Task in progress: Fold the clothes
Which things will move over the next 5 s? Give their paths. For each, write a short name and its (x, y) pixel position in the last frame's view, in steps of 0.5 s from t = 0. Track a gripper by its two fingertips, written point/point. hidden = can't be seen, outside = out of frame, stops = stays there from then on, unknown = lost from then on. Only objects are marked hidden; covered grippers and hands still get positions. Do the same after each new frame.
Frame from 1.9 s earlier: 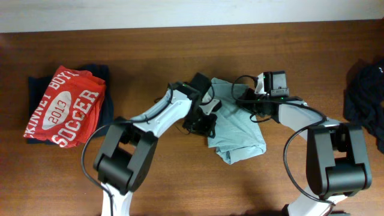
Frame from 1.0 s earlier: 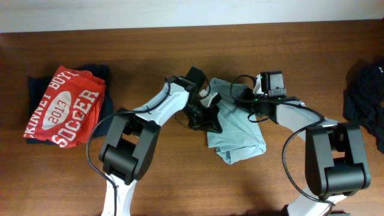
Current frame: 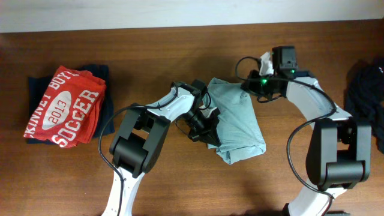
light blue folded shirt: (235, 121) (235, 121) (238, 102) (238, 102) (238, 102) (249, 106) (265, 113) (265, 113) (264, 114) (257, 119) (250, 123)
robot's left gripper: (220, 145)/(221, 145) (221, 144)/(221, 144) (221, 144)/(221, 144) (207, 138)/(208, 137) (162, 78)/(186, 83) (139, 79)/(163, 81) (140, 77)/(165, 79) (155, 86)/(178, 89) (157, 89)/(179, 93) (152, 89)/(176, 93) (160, 91)/(183, 96)
robot's right gripper: (242, 88)/(242, 88) (231, 105)/(232, 105) (236, 86)/(237, 86) (236, 71)/(249, 75) (260, 87)/(264, 88) (235, 112)/(236, 112) (278, 119)/(278, 119) (247, 107)/(249, 108) (241, 117)/(242, 117) (233, 122)/(233, 122) (229, 110)/(237, 110)

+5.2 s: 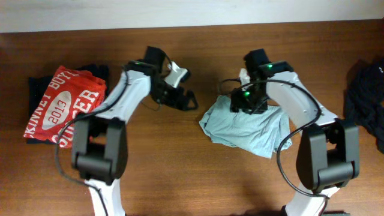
light blue folded shirt: (247, 125) (247, 125) (247, 125) (250, 126) (253, 127) (254, 127) (238, 117) (201, 89) (136, 62) (109, 72) (83, 81)
robot's left gripper: (179, 102)/(198, 107) (200, 116)/(219, 118) (203, 118)/(222, 117) (215, 118)/(232, 116) (228, 123)/(237, 122) (237, 124)/(238, 124) (219, 119)/(220, 119) (193, 87)/(194, 87) (131, 63)/(133, 62) (72, 63)/(73, 62) (60, 75)/(61, 73)
robot's right gripper: (231, 111)/(246, 112) (245, 121)/(245, 121) (264, 130)/(264, 130) (263, 132)/(263, 132) (263, 132)/(263, 132) (263, 132)/(263, 132) (266, 124)/(266, 124) (274, 108)/(274, 108) stops

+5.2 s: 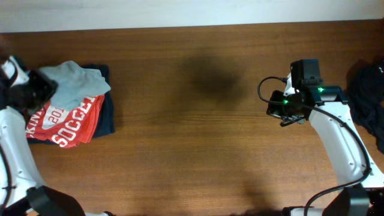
light blue folded shirt: (72, 85) (71, 96) (71, 102) (70, 104) stops
robot's left gripper: (55, 89)/(56, 87) (51, 116)/(52, 114) (45, 140)/(58, 116) (21, 120)/(29, 109) (79, 101)/(79, 101) (76, 98)/(78, 98) (87, 80)/(104, 87) (78, 84)/(115, 101) stops
robot's right gripper: (274, 111)/(274, 111) (274, 111)/(274, 111) (274, 111)/(274, 111) (274, 109)/(274, 109) (274, 110)/(274, 110) (274, 112)/(274, 113) (282, 93)/(288, 93) (290, 102)/(329, 99) (289, 101)/(327, 98) (290, 106)/(329, 104) (300, 123)/(343, 122)

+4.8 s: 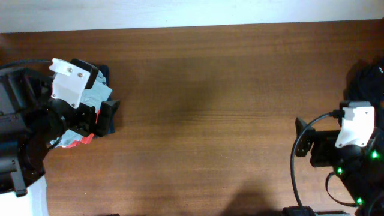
robot's left gripper: (79, 86)/(116, 103) (79, 86)/(116, 103) (79, 86)/(116, 103) (79, 86)/(116, 103) (79, 86)/(116, 103) (75, 92)/(112, 106) (65, 113)/(106, 124) (86, 145)/(121, 152) (92, 151)/(126, 157) (101, 146)/(133, 153) (102, 146)/(134, 153)
robot's right gripper: (297, 119)/(338, 117) (288, 133)/(325, 133) (272, 147)/(304, 146) (266, 147)/(296, 145) stops

